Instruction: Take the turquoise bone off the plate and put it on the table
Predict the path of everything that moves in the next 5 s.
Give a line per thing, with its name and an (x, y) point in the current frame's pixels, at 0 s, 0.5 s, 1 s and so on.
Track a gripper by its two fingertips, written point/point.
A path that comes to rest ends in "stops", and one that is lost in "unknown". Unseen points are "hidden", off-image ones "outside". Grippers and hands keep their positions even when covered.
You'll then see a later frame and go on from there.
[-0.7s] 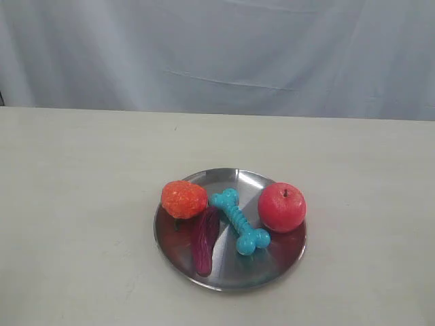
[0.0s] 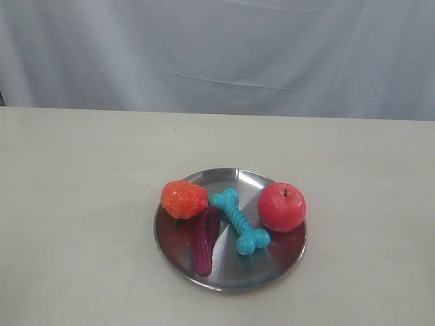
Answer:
turquoise toy bone: (239, 221) (239, 221) (239, 221) (239, 221) (239, 221) (239, 221) (239, 207) (269, 202) (308, 200) (346, 198) (337, 221)
robot's right gripper: outside outside outside (345, 27)/(346, 27) (254, 148)/(261, 145) (224, 211)/(248, 198) (226, 215)/(239, 208) (244, 95)/(262, 89) (363, 74)/(385, 71) (337, 185)/(356, 185) (326, 215)/(343, 215)

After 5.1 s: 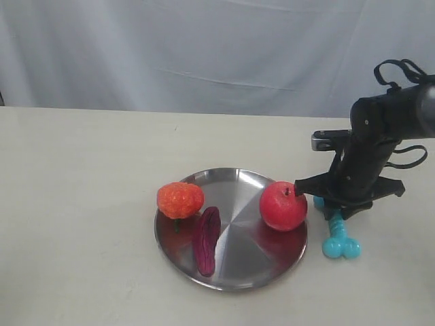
robot's right gripper: (327, 215)/(344, 215) (321, 194)/(353, 193) outside outside outside outside outside outside outside outside outside

